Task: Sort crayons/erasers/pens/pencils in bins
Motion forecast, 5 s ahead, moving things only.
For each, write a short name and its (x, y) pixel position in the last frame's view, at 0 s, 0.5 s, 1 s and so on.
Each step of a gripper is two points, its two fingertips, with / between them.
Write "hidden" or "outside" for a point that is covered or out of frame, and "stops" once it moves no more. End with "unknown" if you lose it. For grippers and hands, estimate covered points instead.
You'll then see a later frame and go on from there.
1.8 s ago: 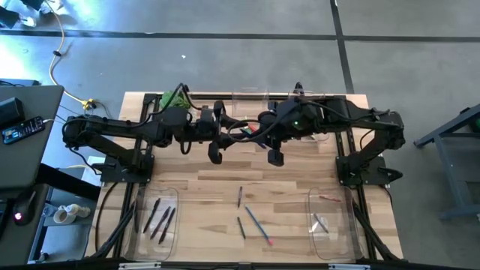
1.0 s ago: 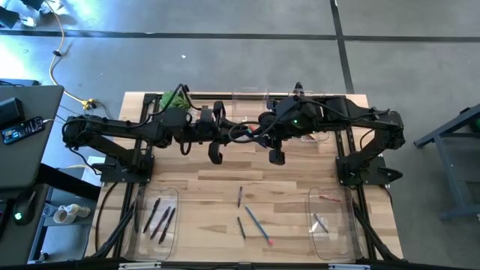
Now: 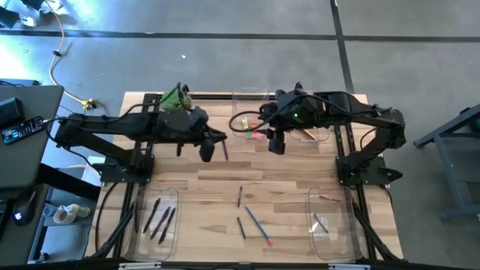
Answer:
dark blue pen: (225, 149) (193, 173) (164, 199) (155, 214) hidden hidden hidden hidden (151, 220) stops
robot's left gripper: (227, 135)/(227, 135) (198, 156)/(199, 157) (172, 180)/(173, 180) (161, 197)/(162, 197) (158, 206)/(159, 206) (158, 210)/(159, 211) (158, 215)/(160, 216) (157, 213)/(162, 216) (173, 191)/(177, 194) (184, 163)/(188, 166) (176, 144)/(179, 148)
robot's right gripper: (257, 131)/(259, 120) (258, 119)/(261, 109) (259, 110)/(262, 100) (257, 107)/(260, 97) (259, 101)/(262, 91) (259, 101)/(262, 91) (258, 102)/(262, 92) (256, 106)/(261, 97) (256, 116)/(260, 107) (253, 135)/(258, 127) (245, 153)/(253, 148)

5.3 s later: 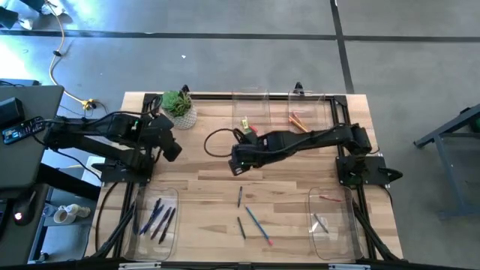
robot's right gripper: (243, 163)/(251, 159) (242, 178)/(248, 177) (240, 186)/(245, 185) (237, 191)/(242, 190) (237, 197)/(243, 196) (238, 194)/(242, 193) (240, 191)/(241, 190) (239, 190)/(239, 189) (235, 183)/(236, 183) (247, 166)/(248, 165) (264, 160)/(265, 160)

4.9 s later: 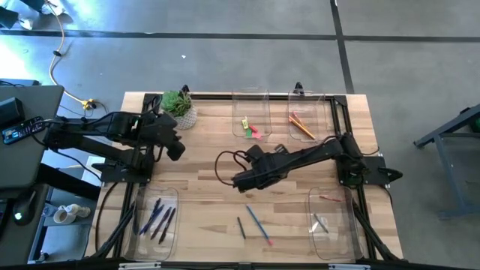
robot's left gripper: (177, 133)/(181, 137) (193, 139)/(197, 143) (218, 151)/(220, 157) (227, 167)/(228, 173) (236, 179)/(236, 186) (238, 196)/(238, 203) (234, 214)/(233, 221) (233, 216)/(231, 223) (239, 205)/(234, 215) (242, 192)/(238, 202) (247, 188)/(244, 197)
robot's right gripper: (263, 160)/(263, 159) (279, 158)/(280, 157) (303, 166)/(303, 166) (316, 188)/(317, 187) (322, 206)/(322, 206) (328, 217)/(328, 216) (328, 221)/(329, 220) (324, 229)/(328, 226) (325, 228)/(330, 226) (324, 213)/(329, 211) (323, 212)/(329, 210)

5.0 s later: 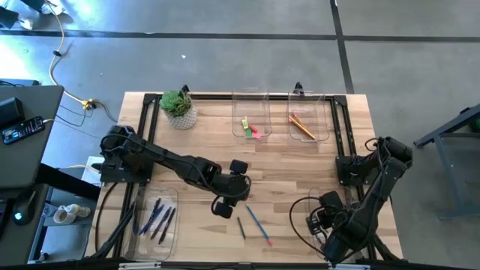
blue pencil with pink eraser: (259, 226) (259, 226) (259, 226) (259, 226) (259, 226) (259, 225) (261, 222) (263, 219) (264, 214) (265, 216) (276, 215)
robot's left gripper: (247, 188)/(244, 197) (254, 199)/(251, 208) (257, 206)/(253, 214) (255, 210)/(250, 217) (254, 207)/(250, 214) (252, 210)/(251, 211) (251, 211)/(251, 212) (250, 212)/(250, 212) (251, 208)/(251, 208) (250, 212)/(250, 212) (259, 211)/(259, 211)
robot's right gripper: (323, 212)/(329, 210) (323, 211)/(328, 209) (322, 211)/(328, 209) (322, 211)/(328, 209) (322, 211)/(328, 209) (322, 211)/(328, 209) (322, 209)/(327, 208) (316, 198)/(320, 196) (316, 190)/(320, 186) (322, 181)/(324, 177) (324, 170)/(327, 165)

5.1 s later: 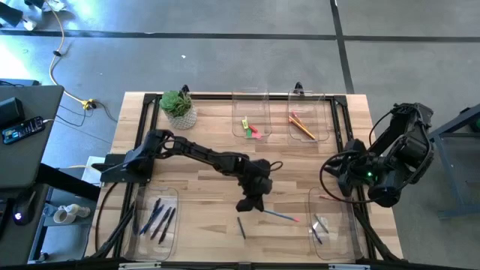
blue pencil with pink eraser: (278, 214) (290, 205) (280, 212) (277, 205) stops
robot's left gripper: (262, 210)/(262, 210) (276, 198)/(276, 198) (282, 189)/(282, 189) (281, 170)/(281, 170) (257, 144)/(257, 144) (227, 148)/(227, 148) (209, 160)/(209, 160) (202, 169)/(202, 169) (188, 150)/(188, 150) (179, 134)/(179, 134) (177, 130)/(177, 130)
robot's right gripper: (324, 168)/(327, 164) (323, 165)/(325, 161) (321, 160)/(323, 156) (316, 154)/(319, 151) (302, 155)/(305, 151) (289, 167)/(291, 161) (280, 188)/(280, 178) (270, 200)/(268, 190) (267, 204)/(265, 195) (265, 209)/(263, 200) (265, 211)/(264, 202)

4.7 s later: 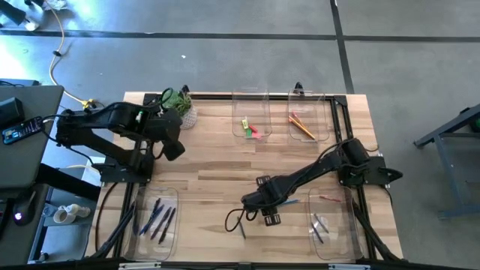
blue pencil with pink eraser: (277, 205) (277, 205) (277, 205) (277, 203) (270, 198) hidden hidden hidden hidden (309, 114) (309, 117)
robot's left gripper: (178, 132)/(178, 132) (177, 128)/(177, 128) (177, 128)/(177, 128) (177, 127)/(177, 127) (177, 127)/(177, 127) (177, 127)/(177, 127) (177, 127)/(177, 127) (180, 127)/(180, 127) (190, 119)/(190, 119) (199, 101)/(199, 101) (205, 99)/(205, 99)
robot's right gripper: (265, 209)/(263, 200) (266, 211)/(265, 203) (265, 205)/(265, 203) (265, 203)/(265, 203) (258, 199)/(258, 198) (255, 181)/(255, 181) (263, 164)/(263, 164) (279, 138)/(279, 138) (298, 109)/(298, 109) (300, 103)/(300, 103) (304, 108)/(304, 108)

